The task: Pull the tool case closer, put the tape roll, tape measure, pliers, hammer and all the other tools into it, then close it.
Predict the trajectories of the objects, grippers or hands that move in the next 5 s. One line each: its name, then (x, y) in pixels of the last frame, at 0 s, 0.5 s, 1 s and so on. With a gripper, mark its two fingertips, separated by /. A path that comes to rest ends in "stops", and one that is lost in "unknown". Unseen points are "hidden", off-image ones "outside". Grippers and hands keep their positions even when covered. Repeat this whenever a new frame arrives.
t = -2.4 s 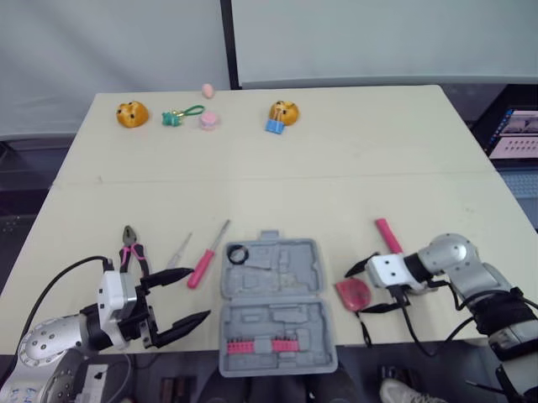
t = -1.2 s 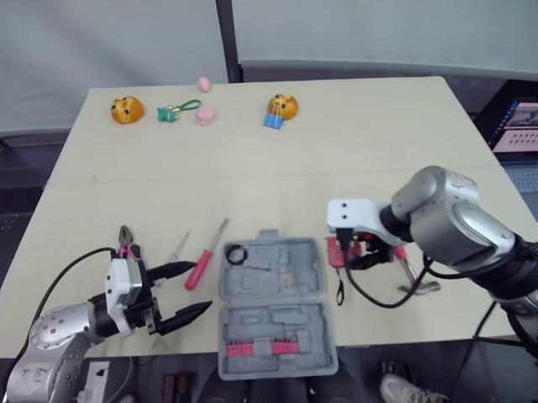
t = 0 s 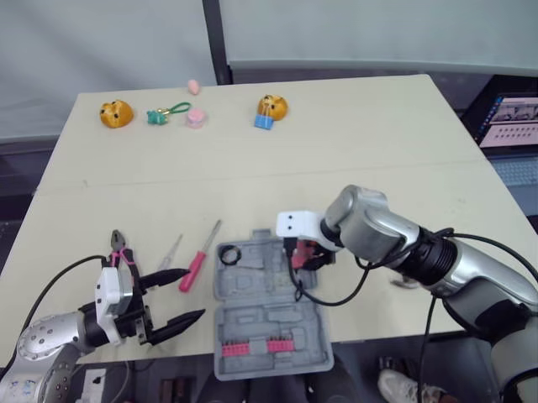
pink and black pliers: (123, 261) (123, 261) (123, 261) (124, 260) (124, 261) (124, 261) (124, 261) (124, 261) (125, 261) (128, 259) (135, 256)
left gripper: (190, 271)/(205, 310) (193, 270)/(210, 308) (196, 269)/(212, 308) (199, 268)/(214, 307) (200, 268)/(214, 307) (201, 268)/(214, 307) (199, 271)/(213, 310) (197, 273)/(211, 313) (195, 275)/(209, 316) (193, 275)/(206, 316) (171, 294)/(186, 334)
right gripper: (304, 243)/(303, 267) (300, 241)/(299, 264) (303, 240)/(301, 262) (307, 238)/(305, 260) (305, 236)/(302, 255) (301, 235)/(297, 249) (299, 238)/(296, 252) (297, 242)/(294, 255) (300, 247)/(297, 260) (319, 261)/(316, 276) (347, 297)/(343, 312)

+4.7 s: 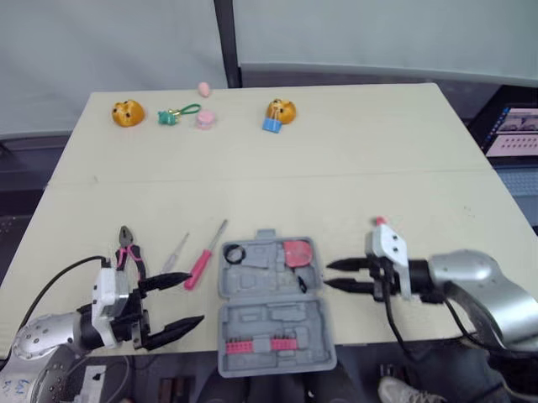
pink and black pliers: (129, 258) (139, 254) (138, 256) (137, 256) (142, 253) (142, 253) (140, 253) (140, 253) (141, 253) (142, 252) (149, 249)
left gripper: (192, 275)/(204, 317) (156, 306)/(174, 346) (155, 307)/(172, 346) (134, 286)/(167, 302) (89, 290)/(132, 286) (94, 260)/(136, 254) (98, 247)/(140, 243) (113, 245)/(153, 243) (124, 247)/(162, 246) (129, 245)/(161, 244) (143, 241)/(161, 242)
right gripper: (326, 266)/(324, 282) (361, 317)/(356, 332) (369, 327)/(364, 343) (367, 303)/(361, 345) (360, 286)/(355, 333) (356, 268)/(348, 315) (357, 265)/(348, 311) (359, 267)/(349, 312) (361, 271)/(352, 316) (363, 271)/(352, 315) (363, 266)/(352, 311)

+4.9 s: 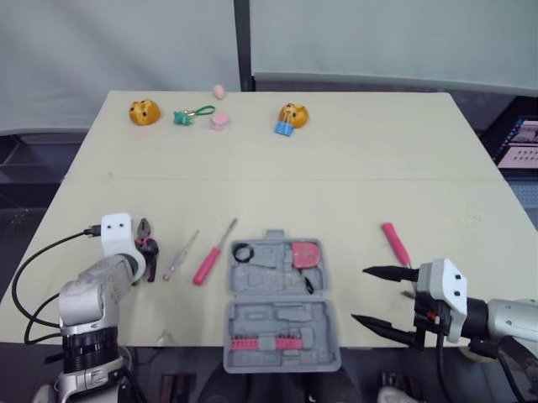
pink and black pliers: (143, 251) (174, 240) (215, 244) (247, 249) (267, 248) (272, 246) (272, 247) (273, 249) (274, 254) (276, 259) (276, 265)
left gripper: (136, 243)/(154, 242) (173, 232)/(187, 241) (219, 234)/(225, 251) (251, 237)/(252, 257) (269, 236)/(270, 258) (275, 235)/(276, 256) (276, 236)/(276, 259) (279, 237)/(276, 263) (247, 244)/(248, 277) (206, 253)/(212, 294) (168, 262)/(180, 310)
right gripper: (362, 270)/(351, 315) (365, 251)/(355, 296) (353, 235)/(343, 280) (327, 232)/(317, 276) (299, 235)/(289, 278) (289, 233)/(278, 274) (286, 239)/(280, 263) (286, 243)/(281, 260) (292, 247)/(288, 264) (299, 251)/(295, 270) (303, 256)/(299, 275)

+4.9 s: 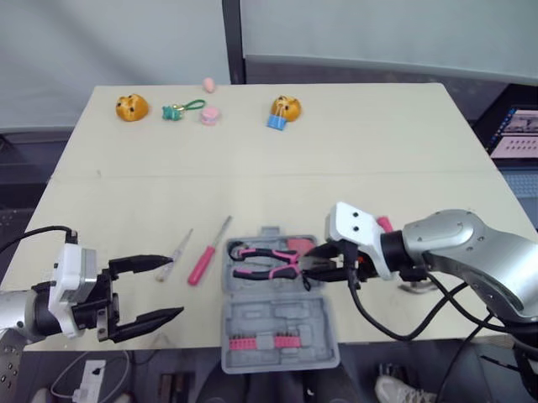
pink and black pliers: (277, 263) (272, 273) (267, 272) (262, 271) (260, 274) (258, 275) stops
left gripper: (173, 259)/(184, 308) (146, 272)/(161, 318) (157, 279)/(172, 324) (164, 278)/(178, 323) (166, 279)/(180, 323) (166, 278)/(181, 323) (174, 270)/(188, 315) (180, 262)/(195, 306) stops
right gripper: (304, 254)/(301, 274) (296, 261)/(293, 279) (287, 260)/(284, 276) (280, 259)/(276, 274) (278, 261)/(274, 276) (276, 263)/(273, 278) (276, 251)/(274, 280) (260, 259)/(259, 268) (253, 266)/(253, 269) (251, 272)/(251, 275) (250, 276)/(250, 279)

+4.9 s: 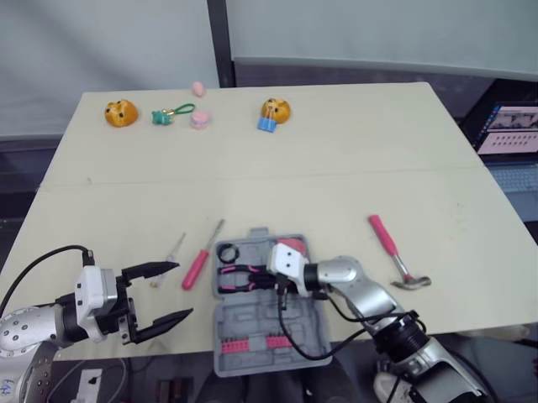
pink tape measure: (292, 250) (293, 253) (295, 255) (298, 256) (301, 256) (302, 256) (301, 256) (303, 256) (305, 255) (306, 251) (307, 245)
pink and black pliers: (258, 278) (260, 280) (262, 281) (264, 281) (266, 281) (267, 281) (266, 281) (268, 280) (270, 280) (271, 274) (273, 267)
grey tool case: (269, 302) (271, 305) (273, 306) (275, 306) (277, 305) (278, 305) (277, 305) (278, 304) (280, 303) (281, 297) (282, 290)
left gripper: (180, 264)/(193, 309) (178, 265)/(192, 308) (175, 269)/(189, 310) (169, 277)/(184, 316) (164, 297)/(177, 330) (177, 307)/(185, 323) (206, 304)/(207, 307) (221, 295)/(221, 298) (229, 297)/(229, 300) (233, 292)/(233, 295) (237, 284)/(237, 287)
right gripper: (249, 276)/(249, 280) (255, 273)/(255, 276) (282, 276)/(282, 279) (338, 288)/(338, 291) (363, 310)/(363, 313) (369, 313)/(369, 316) (359, 301)/(359, 303) (349, 296)/(349, 299) (336, 295)/(336, 297) (329, 289)/(329, 292) (324, 283)/(324, 286)

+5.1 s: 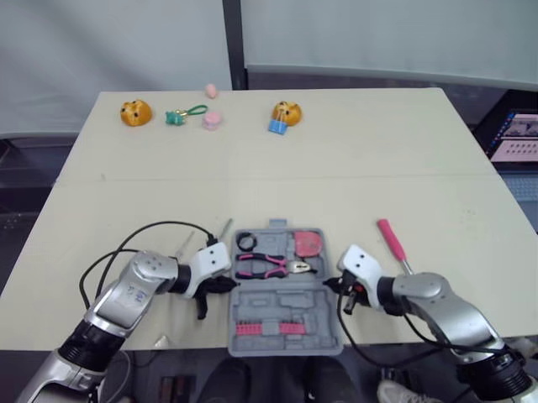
pink tape measure: (308, 243) (307, 238) (307, 233) (306, 229) (305, 226) (304, 225) (304, 225) (303, 225) (301, 224) (305, 226) (305, 227)
pink and black pliers: (273, 266) (273, 260) (273, 254) (272, 249) (271, 246) (271, 245) (271, 245) (269, 245) (268, 245) (271, 246) (272, 246)
grey tool case: (282, 289) (282, 283) (281, 276) (280, 270) (279, 266) (279, 265) (279, 265) (278, 266) (276, 266) (280, 267) (281, 267)
left gripper: (238, 282)/(238, 285) (238, 276)/(238, 279) (238, 269)/(238, 272) (239, 263)/(239, 266) (238, 260)/(238, 263) (238, 260)/(238, 263) (238, 259)/(238, 262) (224, 259)/(224, 262) (206, 252)/(206, 255) (163, 303)/(164, 306) (143, 317)/(156, 337)
right gripper: (323, 281)/(323, 285) (322, 276)/(322, 279) (320, 270)/(320, 273) (319, 264)/(319, 267) (318, 260)/(318, 263) (318, 259)/(318, 262) (318, 259)/(318, 262) (324, 261)/(324, 264) (341, 279)/(341, 282) (358, 320)/(358, 323) (374, 332)/(364, 354)

